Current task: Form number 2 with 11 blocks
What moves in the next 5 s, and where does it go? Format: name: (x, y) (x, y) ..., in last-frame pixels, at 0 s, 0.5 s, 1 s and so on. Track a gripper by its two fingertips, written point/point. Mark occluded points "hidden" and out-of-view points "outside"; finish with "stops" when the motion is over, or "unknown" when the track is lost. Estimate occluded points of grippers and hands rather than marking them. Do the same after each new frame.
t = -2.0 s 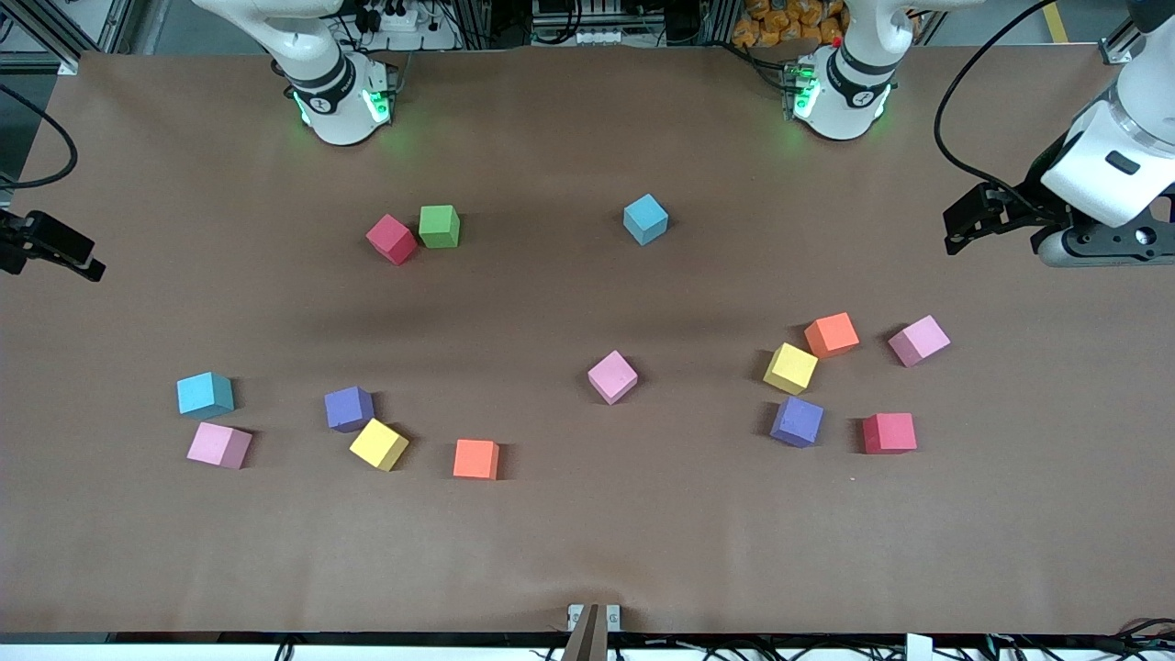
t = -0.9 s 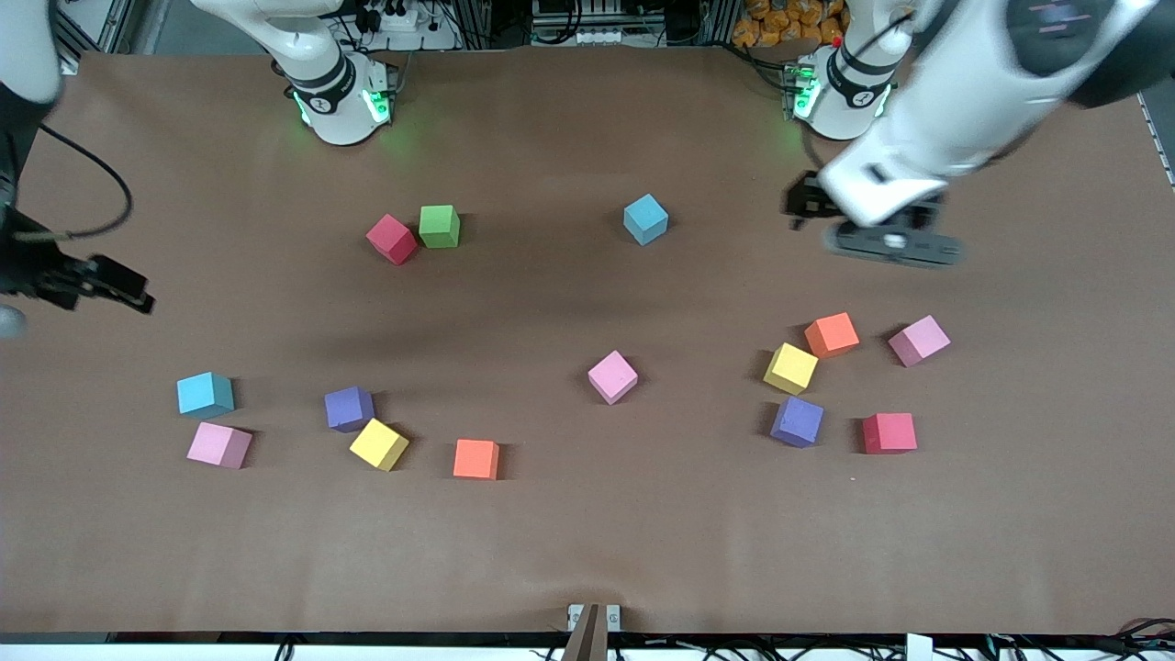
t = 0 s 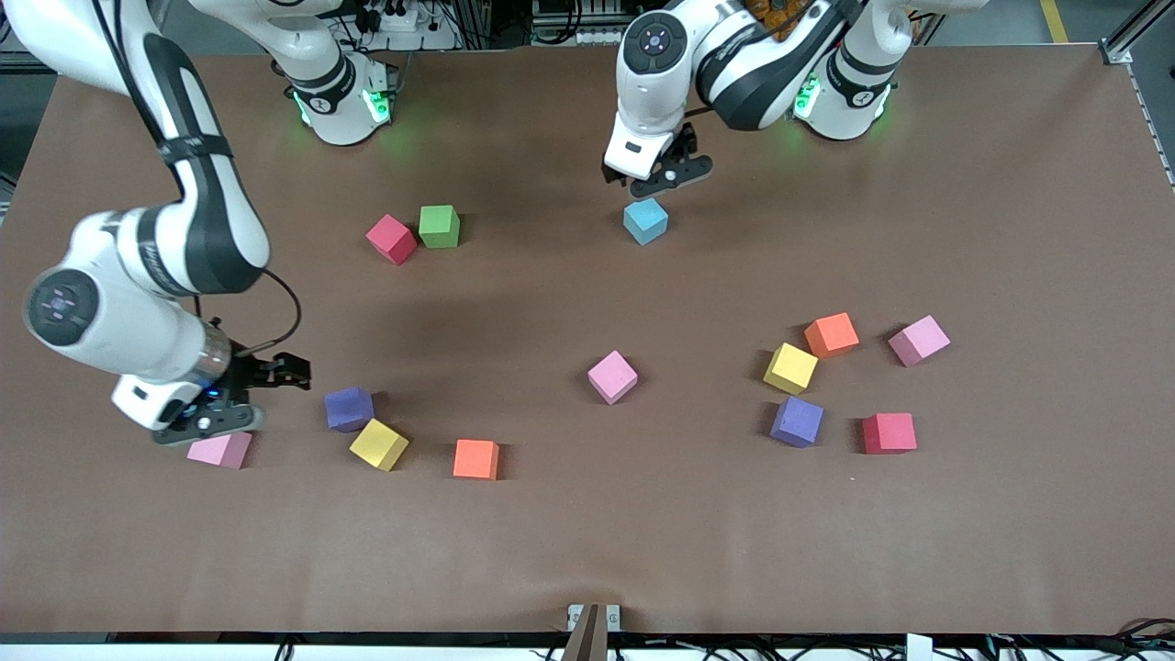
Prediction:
light blue block: (644, 219) (644, 219) (644, 219) (644, 219) hidden hidden hidden (608, 202) hidden hidden hidden
purple block: (349, 408) (349, 408) (349, 408) (349, 408) (349, 408) (349, 408) (348, 408) (347, 409) (339, 412) (322, 394) (327, 348)
robot's left gripper: (623, 182)/(670, 164) (603, 190)/(643, 167) (618, 214)/(657, 191) (621, 218)/(660, 197) (629, 234)/(666, 212) (631, 232)/(653, 220) (612, 222)/(638, 216) (591, 201)/(617, 202) (586, 200)/(612, 204) (590, 196)/(616, 198) (593, 200)/(624, 201)
robot's right gripper: (248, 397)/(305, 385) (287, 403)/(338, 388) (297, 408)/(346, 393) (314, 407)/(363, 393) (312, 408)/(361, 395) (320, 409)/(368, 396) (326, 413)/(373, 400) (331, 416)/(364, 407) (331, 418)/(357, 411) (302, 400)/(331, 393) (304, 347)/(336, 338)

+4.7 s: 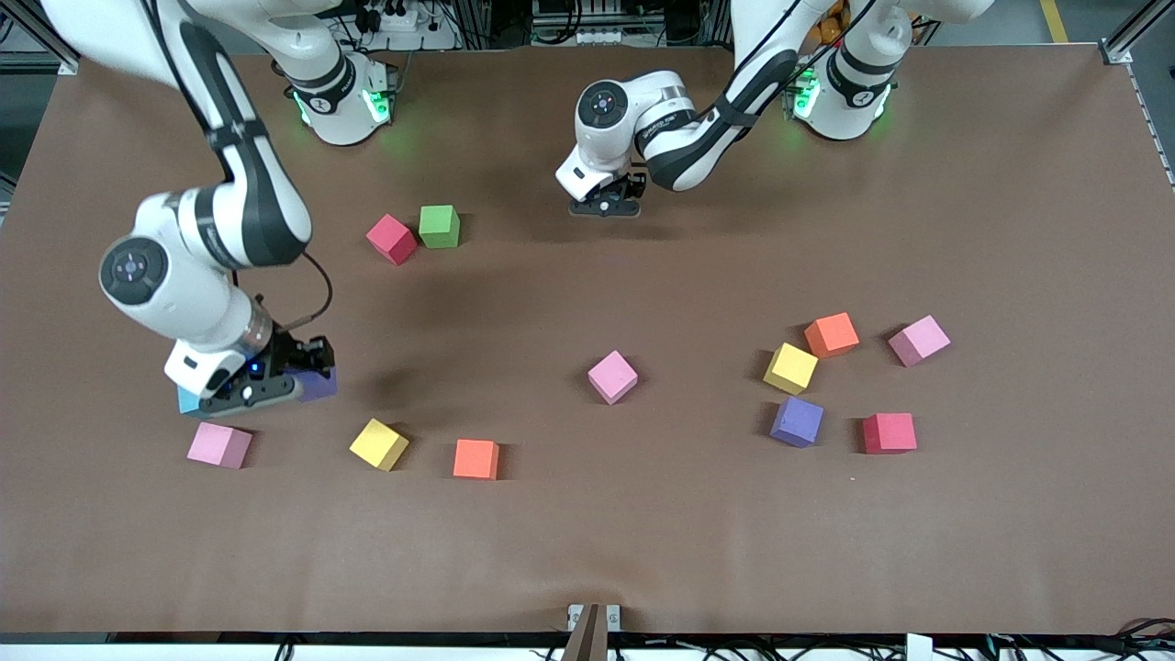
purple block: (314, 378) (338, 325) (369, 276) (421, 237) (479, 211) (525, 211) (548, 209) (563, 202) (573, 198) stops
robot's left gripper: (593, 197)/(621, 198) (589, 200)/(626, 201) (584, 202)/(629, 202) (621, 264)/(670, 259) (701, 326)/(753, 330) (742, 341)/(793, 356) (764, 347)/(813, 366) (778, 353)/(828, 370) (770, 353)/(818, 368) stops
robot's right gripper: (295, 381)/(326, 374) (316, 321)/(348, 311) (342, 278)/(373, 264) (414, 236)/(439, 216) (466, 213)/(483, 189) (516, 220)/(524, 196) (546, 221)/(550, 198) (563, 215)/(565, 193) (573, 206)/(576, 184) stops

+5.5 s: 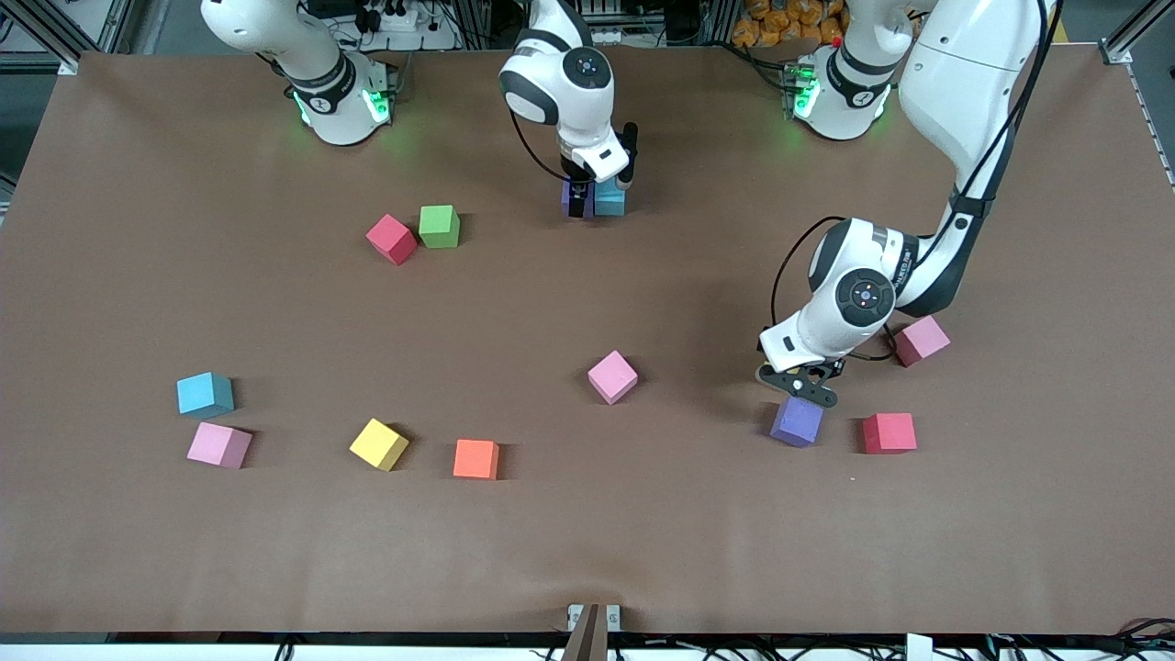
yellow block: (789, 369) (788, 367) (760, 321) (733, 276) (681, 229) (667, 212) (658, 202) (651, 200) (646, 200) stops
robot's left gripper: (769, 359)/(801, 372) (771, 359)/(800, 374) (743, 310)/(769, 328) (729, 260)/(752, 280) (671, 210)/(690, 231) (665, 197)/(677, 219) (657, 187)/(665, 210) (647, 186)/(653, 209) (644, 186)/(649, 209) stops
robot's right gripper: (576, 214)/(581, 176) (575, 210)/(580, 172) (573, 203)/(578, 164) (524, 195)/(538, 152) (389, 259)/(429, 218) (282, 365)/(336, 331) (281, 450)/(329, 412) (327, 460)/(369, 423) (346, 463)/(385, 426) (352, 462)/(391, 425) (356, 461)/(392, 423)

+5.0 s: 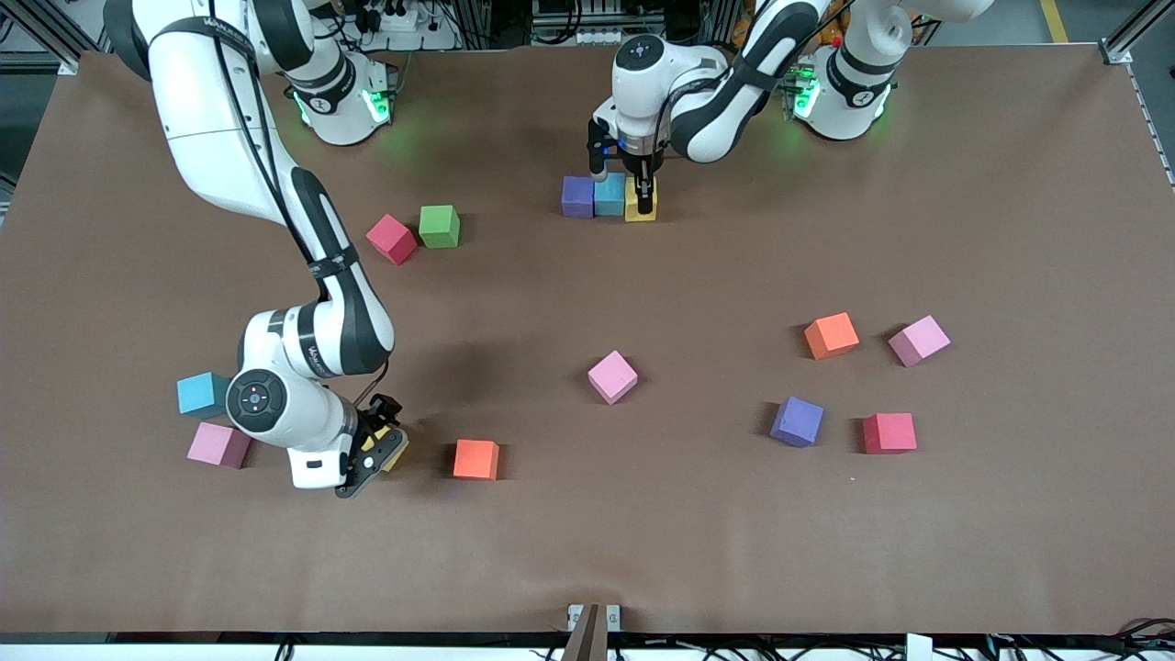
yellow block: (378, 444) (378, 444) (378, 444) (378, 444) (383, 432) (432, 391) (527, 331) (600, 278) (633, 254) (641, 248) (639, 243)
robot's left gripper: (642, 188)/(644, 211) (637, 180)/(639, 214) (631, 191)/(636, 227) (631, 205)/(642, 241) (674, 260)/(709, 294) (787, 327)/(841, 345) (851, 341)/(906, 345) (845, 341)/(893, 329) (835, 339)/(881, 325) (825, 341)/(872, 328) (819, 345)/(864, 332)
robot's right gripper: (356, 461)/(392, 423) (362, 464)/(397, 425) (364, 468)/(396, 430) (369, 463)/(392, 437) (367, 454)/(392, 432) (408, 398)/(440, 385) (519, 329)/(551, 326) (587, 278)/(617, 277) (627, 248)/(656, 249) stops

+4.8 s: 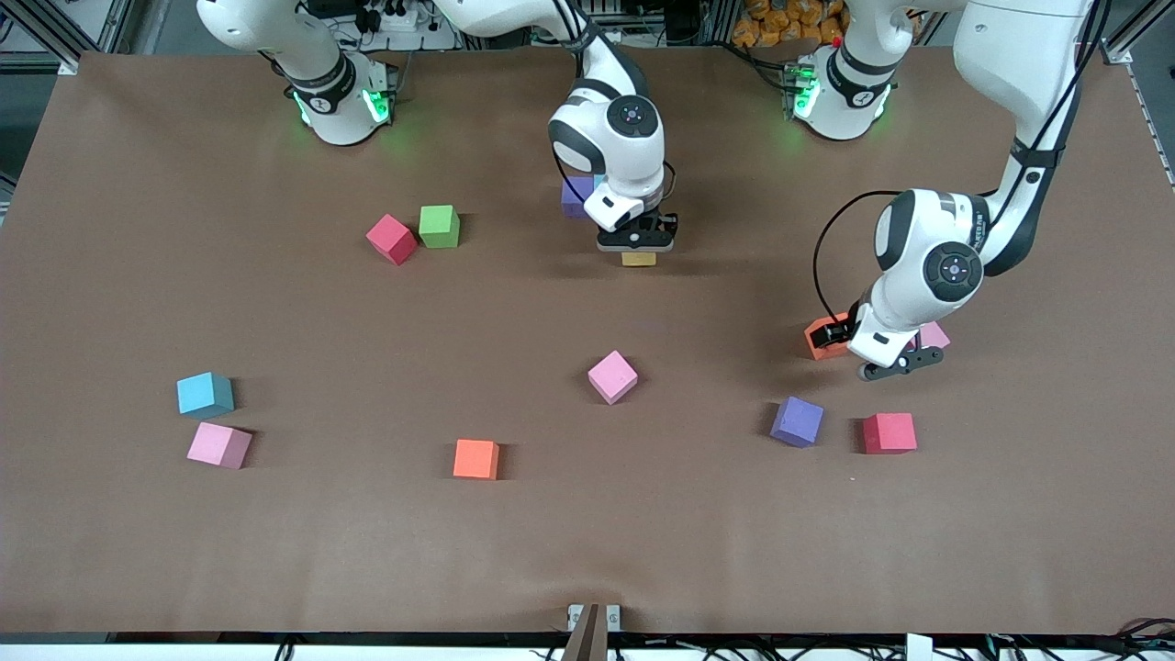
orange block: (832, 334) (832, 334) (832, 334) (832, 334) (820, 342) (793, 346) (772, 342) (762, 337) (759, 333) (757, 329) (712, 318)
robot's left gripper: (820, 344)/(866, 331) (815, 346)/(860, 333) (801, 348)/(842, 336) (802, 348)/(840, 337) (803, 353)/(830, 345) (773, 356)/(801, 350) (751, 348)/(780, 345) (747, 339)/(775, 336) (757, 332)/(785, 328) (744, 337)/(772, 332) (686, 320)/(714, 314)
robot's right gripper: (625, 249)/(653, 249) (625, 242)/(652, 241) (624, 234)/(652, 233) (625, 232)/(653, 231) (626, 230)/(654, 229) (626, 230)/(654, 229) (618, 229)/(662, 228) (621, 229)/(665, 228) (625, 224)/(671, 221) (606, 215)/(655, 213) (541, 226)/(596, 222)

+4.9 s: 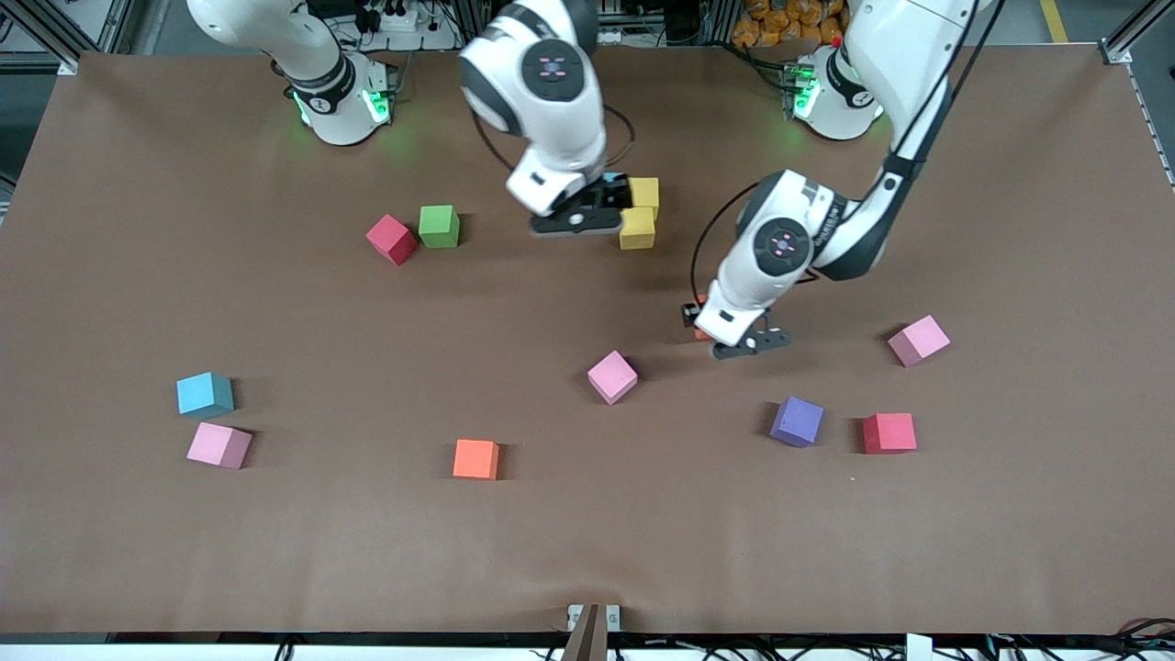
robot's left gripper: (694, 324)/(723, 318) (654, 304)/(683, 299) (627, 277)/(656, 274) (632, 274)/(660, 272) (627, 270)/(655, 269) (625, 268)/(653, 267) (623, 265)/(651, 264) (623, 265)/(651, 264) (624, 262)/(651, 261) (625, 261)/(653, 260) (619, 259)/(663, 256)
robot's right gripper: (557, 220)/(611, 216) (452, 281)/(511, 277) (311, 353)/(370, 357) (211, 408)/(265, 424) (175, 438)/(225, 450) (169, 437)/(219, 446) (186, 441)/(234, 448) (190, 441)/(236, 448) (208, 443)/(240, 449) (211, 450)/(239, 457) (194, 447)/(225, 452)

